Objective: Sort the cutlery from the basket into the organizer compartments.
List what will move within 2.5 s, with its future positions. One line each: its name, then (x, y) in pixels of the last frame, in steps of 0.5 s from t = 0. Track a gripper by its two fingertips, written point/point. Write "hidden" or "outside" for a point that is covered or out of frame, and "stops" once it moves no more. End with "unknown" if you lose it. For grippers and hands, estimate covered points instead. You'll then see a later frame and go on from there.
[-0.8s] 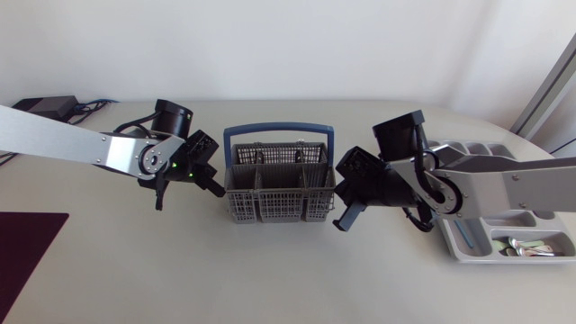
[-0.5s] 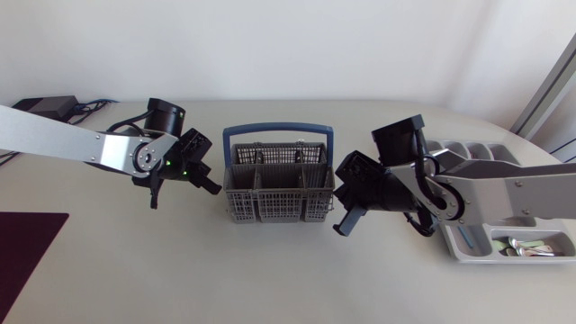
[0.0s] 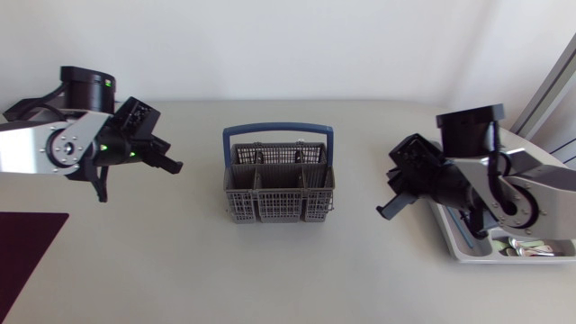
robot's left gripper: (170, 151)/(173, 153) (126, 136)/(136, 141) (105, 144)/(116, 148) (106, 166)/(118, 170) (77, 179)/(130, 192) (77, 199)/(128, 204)
robot's right gripper: (385, 178)/(387, 176) (429, 171)/(470, 147) (464, 179)/(522, 155) (460, 192)/(520, 179) (452, 200)/(505, 199) (452, 201)/(504, 200)

